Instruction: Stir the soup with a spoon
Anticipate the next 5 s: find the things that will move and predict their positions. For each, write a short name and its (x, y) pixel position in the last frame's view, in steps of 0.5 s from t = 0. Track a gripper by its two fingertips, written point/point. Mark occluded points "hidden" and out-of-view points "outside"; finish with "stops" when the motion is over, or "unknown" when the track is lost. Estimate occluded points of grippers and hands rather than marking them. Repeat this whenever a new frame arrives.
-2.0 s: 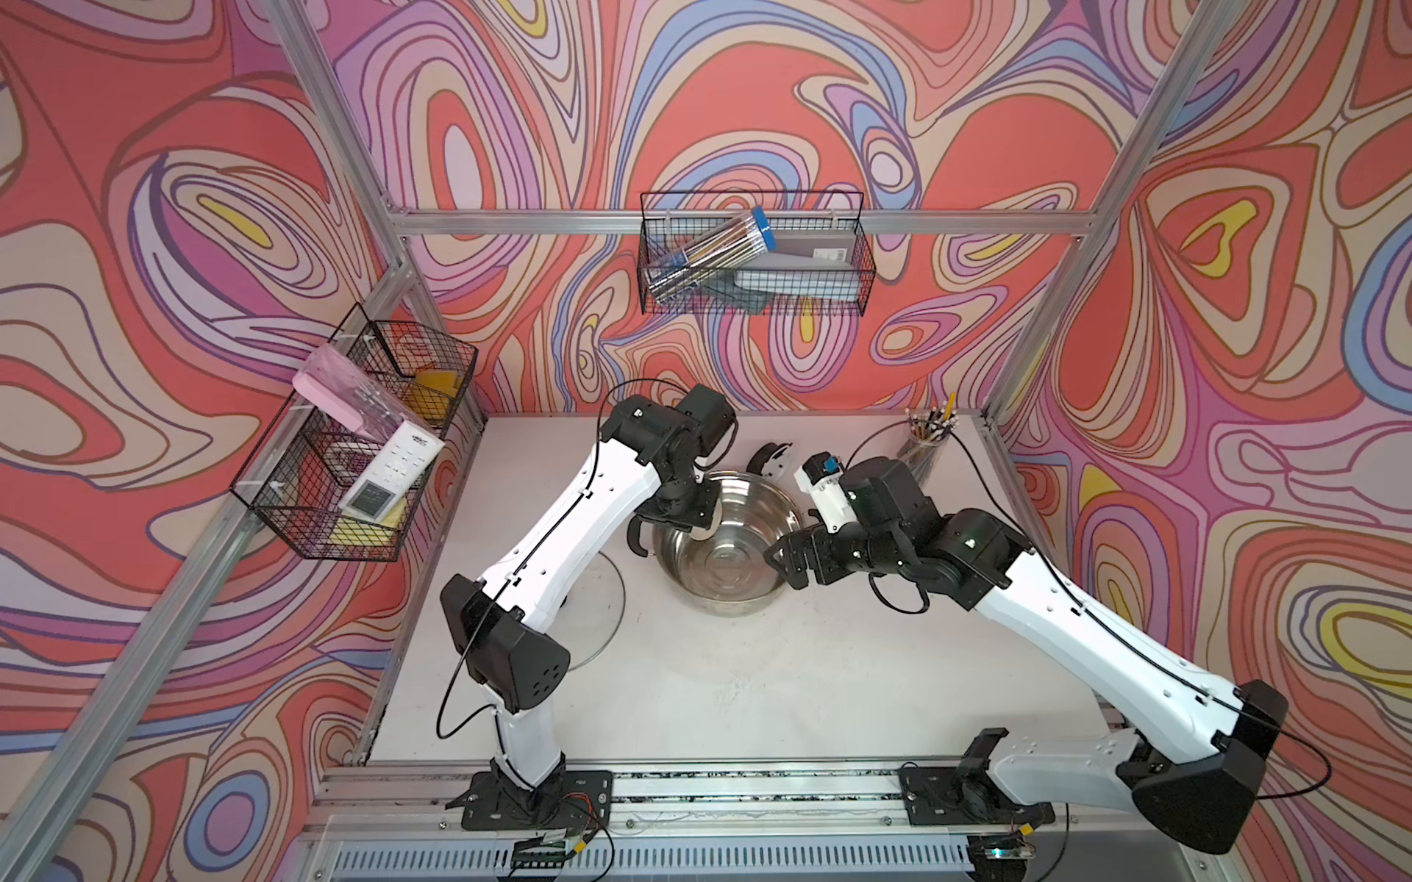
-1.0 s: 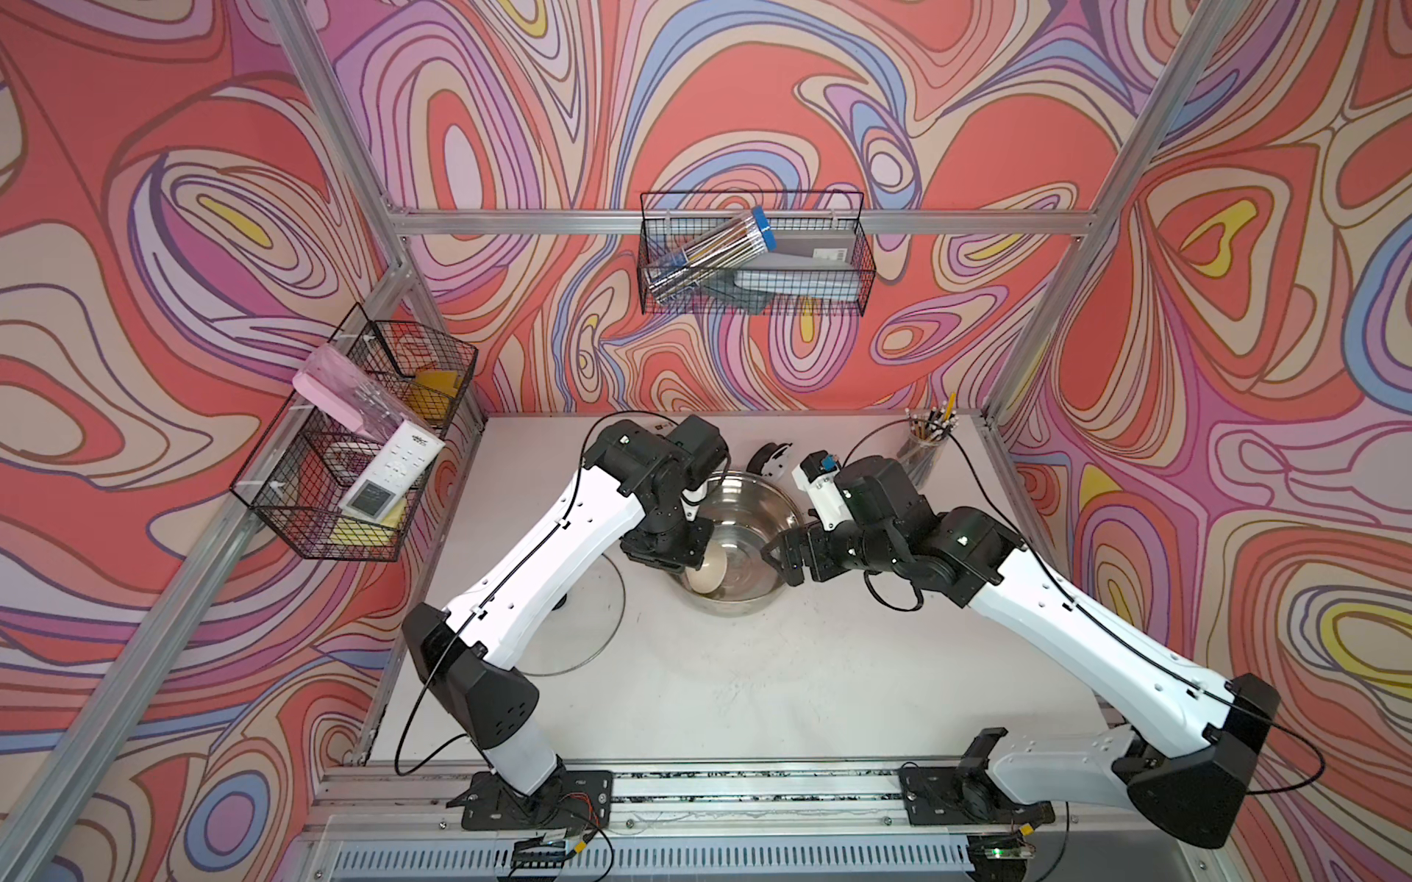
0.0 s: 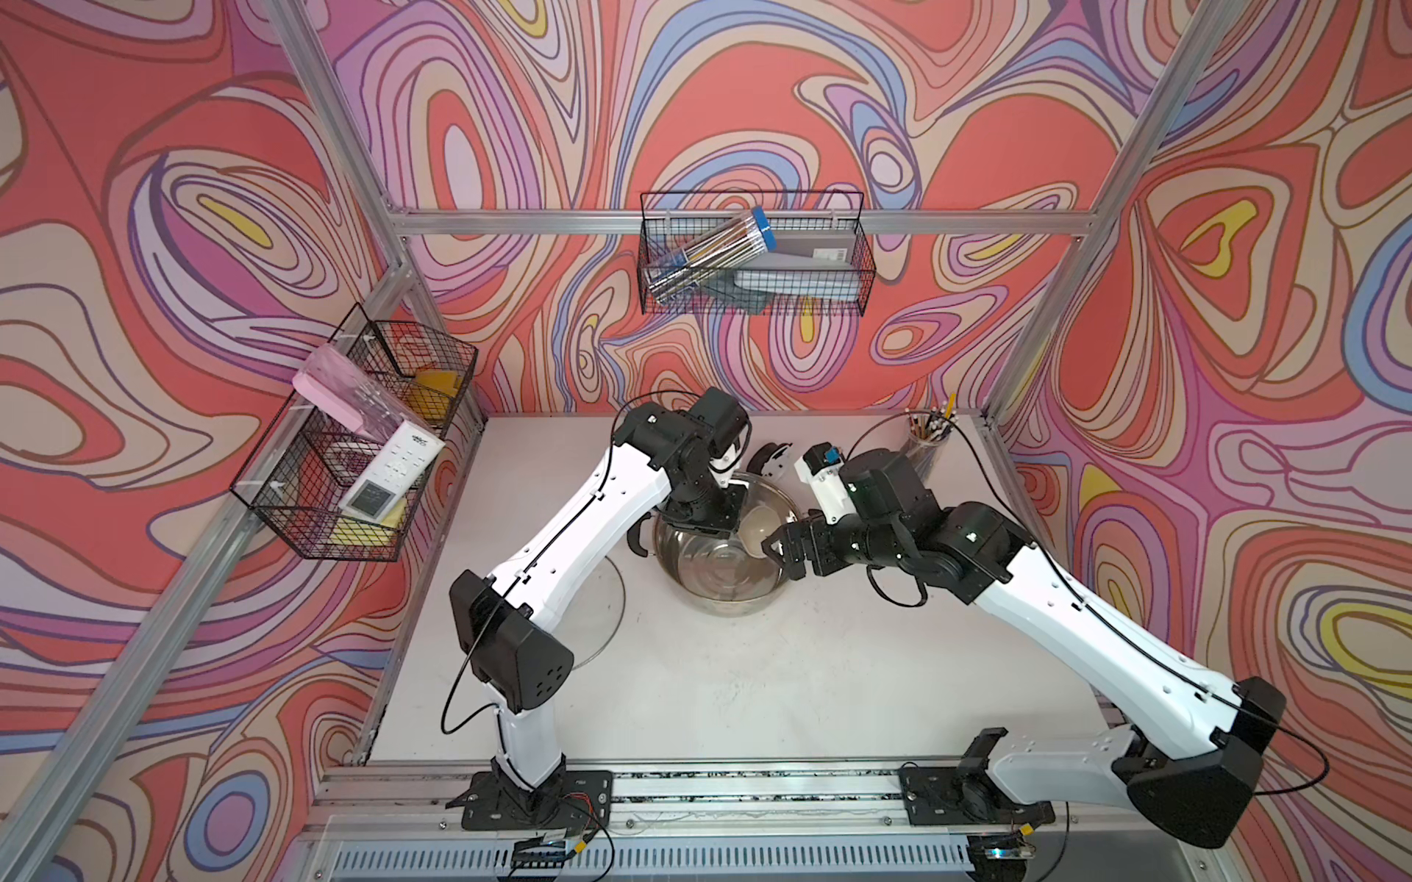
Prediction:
cream ladle spoon: (744, 527) (713, 567) (689, 539) (735, 516) (731, 555) (695, 545) (723, 518) (742, 560) hidden (735, 523) (749, 560)
robot's left gripper: (725, 535)/(728, 536) (689, 574)/(693, 575) (667, 539)/(671, 540) (716, 529)/(720, 530) (712, 571)/(716, 572) (669, 547)/(673, 547) (713, 520)/(717, 520) (725, 568)/(728, 569) (679, 569)/(683, 569) (711, 535)/(715, 535) (731, 572)/(735, 573)

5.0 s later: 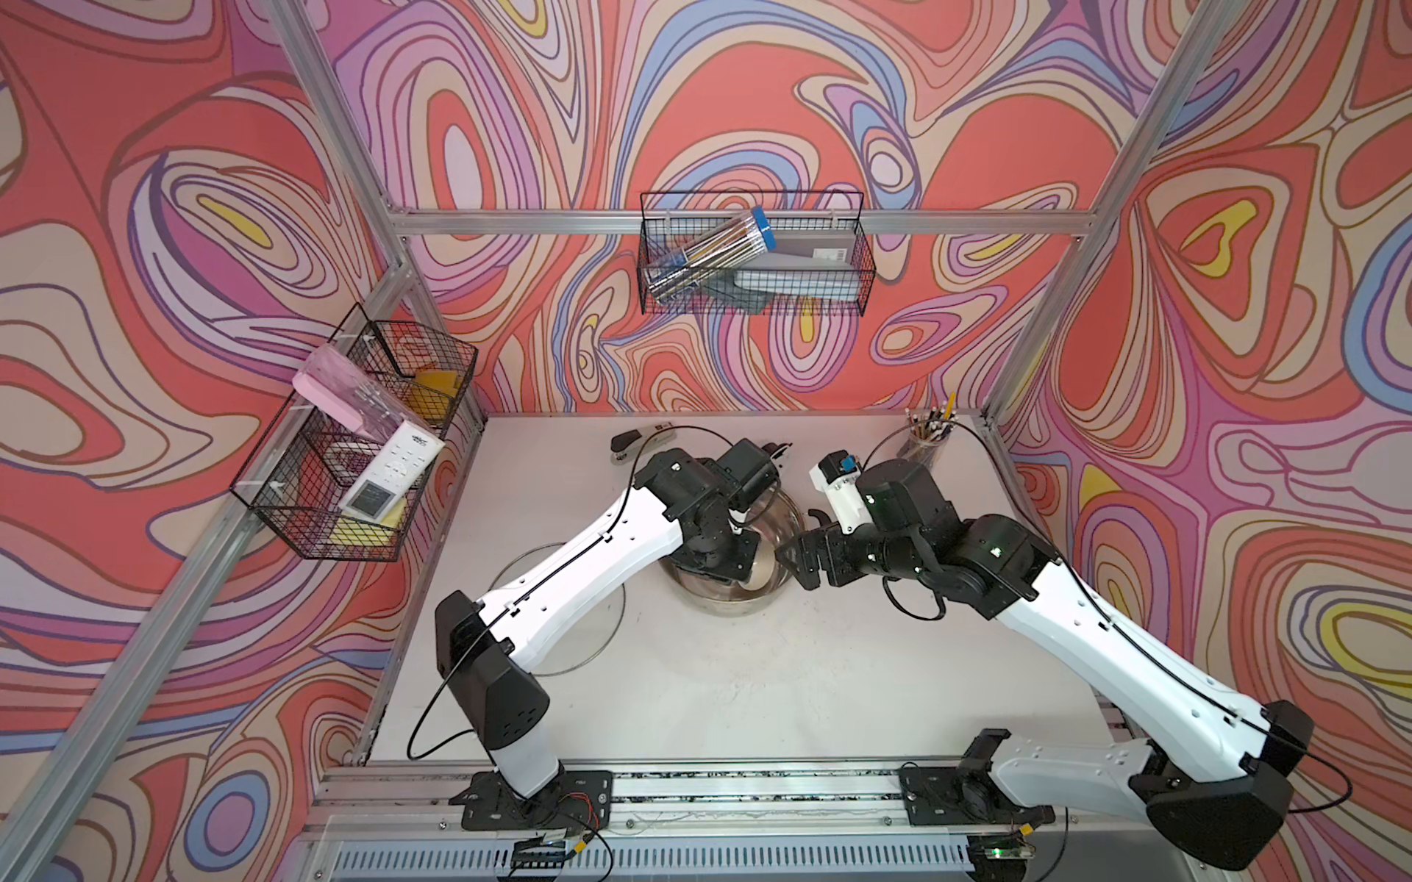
cream ladle spoon: (750, 562) hidden hidden (742, 542) (728, 567) hidden (825, 549) (904, 594) (908, 621) (891, 639) (891, 639)
robot's left gripper: (728, 575)/(731, 576) (670, 565)/(674, 566) (703, 527)/(706, 527) (739, 565)/(742, 566) (691, 586)/(695, 586) (677, 559)/(681, 559) (785, 575)/(788, 575) (878, 616)/(881, 615) (849, 648)/(870, 640) (759, 650)/(797, 641) (608, 503)/(677, 507)
robot's right gripper: (779, 554)/(832, 535) (776, 555)/(828, 537) (778, 555)/(831, 536) (779, 554)/(832, 536) (774, 549)/(826, 533) (775, 546)/(828, 530) (810, 464)/(863, 450) (823, 472)/(875, 461) (822, 481)/(874, 472) (812, 489)/(868, 481) (840, 491)/(903, 482)

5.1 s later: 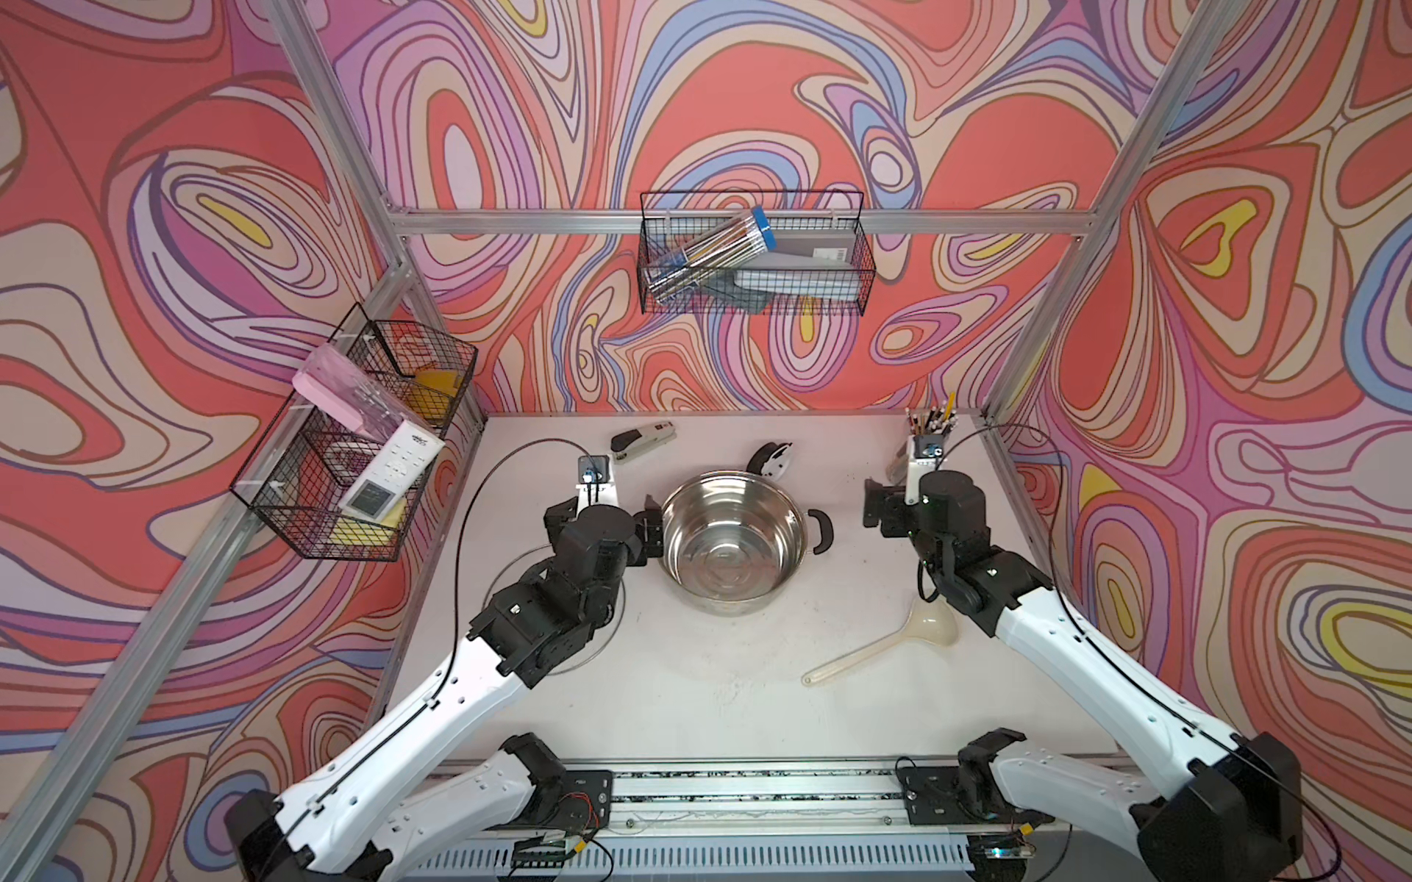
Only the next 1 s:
robot's left gripper: (584, 502)/(652, 501) (526, 566)/(582, 558) (532, 545)/(586, 539)
robot's right gripper: (866, 484)/(929, 482) (896, 522)/(951, 528) (892, 514)/(944, 519)

